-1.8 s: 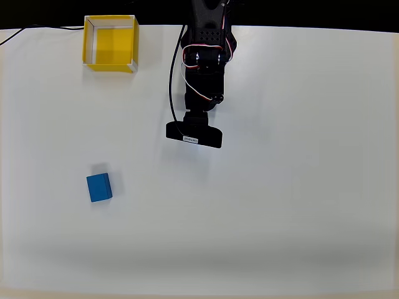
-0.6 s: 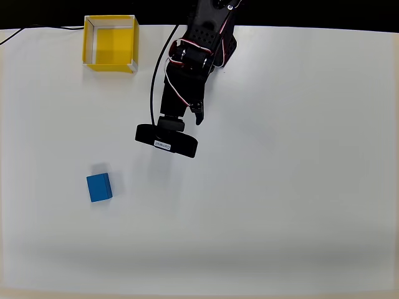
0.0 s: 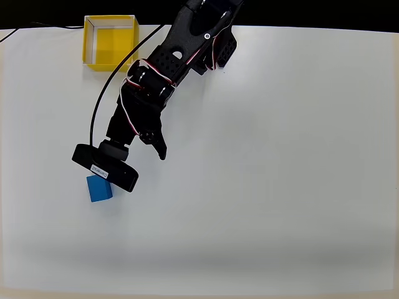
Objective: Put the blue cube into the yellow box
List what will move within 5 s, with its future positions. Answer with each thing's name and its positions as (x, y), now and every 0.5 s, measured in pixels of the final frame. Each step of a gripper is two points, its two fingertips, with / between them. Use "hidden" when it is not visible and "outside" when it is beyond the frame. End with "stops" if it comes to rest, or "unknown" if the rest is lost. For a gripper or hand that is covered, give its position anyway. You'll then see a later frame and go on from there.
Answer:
blue cube: (99, 188) hidden hidden hidden (99, 188) (99, 188) (101, 187) (103, 187) (104, 185) (93, 168) (79, 97)
gripper: (120, 147)/(157, 162) (105, 169)/(145, 177) (85, 170)/(126, 179) (74, 172)/(114, 182) (80, 188)/(119, 197) (82, 189)/(117, 197) (90, 191)/(120, 198) (97, 187)/(119, 192) (100, 183)/(115, 188) (84, 166)/(100, 174) (72, 81)/(84, 95)

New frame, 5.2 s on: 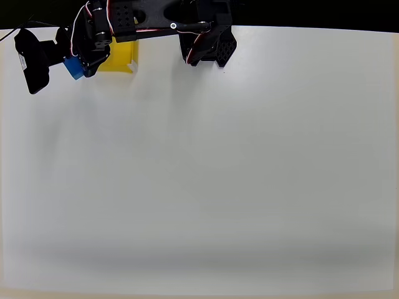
blue cube: (77, 65) (85, 41) (97, 41) (102, 44) (106, 49) (110, 54) stops
gripper: (75, 57)/(84, 72) (88, 35)/(93, 51) (100, 34)/(104, 50) (109, 35)/(112, 51) (106, 31)/(112, 60) (119, 24)/(126, 47) (134, 76)/(134, 76) (185, 122)/(185, 122) (196, 125)/(196, 125) (200, 111)/(200, 111) (199, 110)/(199, 110)

